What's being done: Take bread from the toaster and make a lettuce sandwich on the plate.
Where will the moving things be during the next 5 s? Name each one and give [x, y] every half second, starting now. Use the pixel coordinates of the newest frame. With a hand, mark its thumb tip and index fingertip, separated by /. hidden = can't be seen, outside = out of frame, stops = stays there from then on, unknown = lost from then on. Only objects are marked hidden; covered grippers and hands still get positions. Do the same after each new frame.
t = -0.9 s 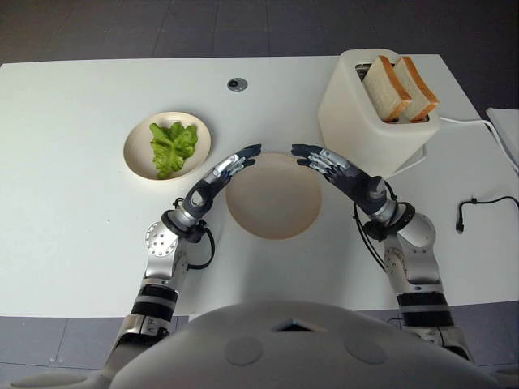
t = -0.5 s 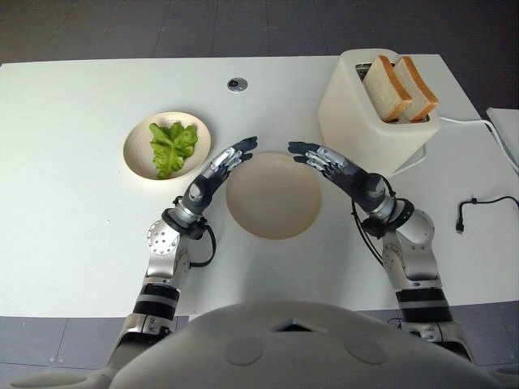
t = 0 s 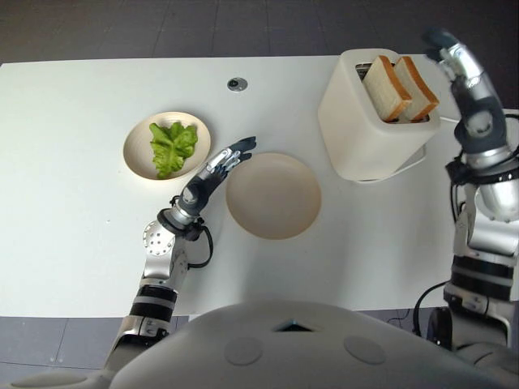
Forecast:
slice of white bread: [408, 96] [409, 95] [410, 92] [420, 68] [459, 35] [291, 166] [282, 197] [284, 197] stops
green lettuce leaf: [173, 148] [173, 148] [173, 148] [173, 148] [173, 148] [180, 142] [191, 146] [191, 146] [192, 146] [188, 136] [206, 128]
small cream plate: [167, 146] [167, 146] [167, 146] [167, 146] [167, 146] [173, 140] [177, 144] stops
larger beige plate: [273, 195] [273, 195] [273, 195] [273, 195] [273, 195] [277, 196] [289, 199] stops
left robot hand: [189, 194]/[255, 138] [187, 195]/[255, 139] [182, 194]/[251, 138] [164, 173]/[208, 113] [156, 146]/[133, 106] [171, 152]/[157, 127] [172, 154]/[170, 133] [180, 152]/[169, 128] [188, 151]/[169, 123] [175, 143]/[166, 121] [187, 136]/[182, 117]
right robot hand: [482, 121]/[427, 34] [417, 104]/[434, 66] [420, 109]/[434, 85] [434, 64]/[454, 62] [484, 43]/[500, 47] [305, 143]/[317, 128] [286, 174]/[291, 152] [311, 164]/[301, 124] [336, 154]/[311, 96] [341, 152]/[313, 92] [349, 149]/[321, 88]

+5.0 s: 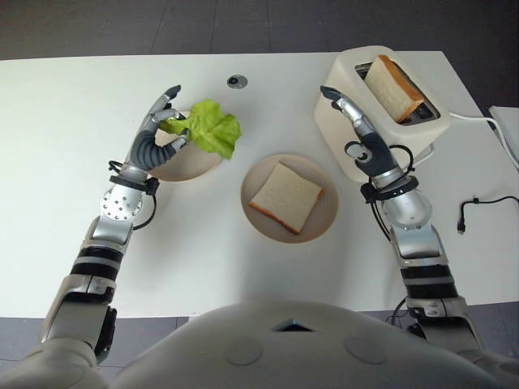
slice of white bread: [286, 198] [286, 198] [294, 205] [294, 205] [294, 205] [294, 205] [295, 210] [295, 214] [297, 213] [300, 211] [291, 194]
slice of white bread: [391, 93] [390, 93] [391, 93] [404, 76] [410, 72] [357, 137] [312, 185] [304, 190] [302, 194] [300, 199] [289, 185]
green lettuce leaf: [206, 128] [280, 175] [298, 195] [297, 196] [296, 196] [295, 196] [296, 201] [297, 205] [298, 204] [299, 203] [291, 186]
larger beige plate: [289, 199] [289, 199] [294, 203] [294, 203] [294, 203] [294, 203] [295, 207] [296, 211] [298, 211] [302, 211] [293, 194]
left robot hand: [187, 136]/[182, 117] [258, 171]/[263, 153] [276, 190]/[287, 171] [282, 188]/[292, 150] [260, 162]/[265, 116] [219, 152]/[240, 94] [201, 191]/[261, 121] [212, 231]/[290, 159] [236, 258]/[305, 195] [264, 283]/[315, 233] [261, 262]/[298, 225]
right robot hand: [349, 149]/[321, 88] [470, 116]/[423, 16] [397, 109]/[414, 72] [414, 82]/[435, 63] [439, 69]/[467, 63] [378, 125]/[398, 112] [312, 167]/[320, 145] [301, 167]/[306, 146] [299, 155]/[299, 141] [295, 137]/[286, 134] [288, 156]/[277, 152]

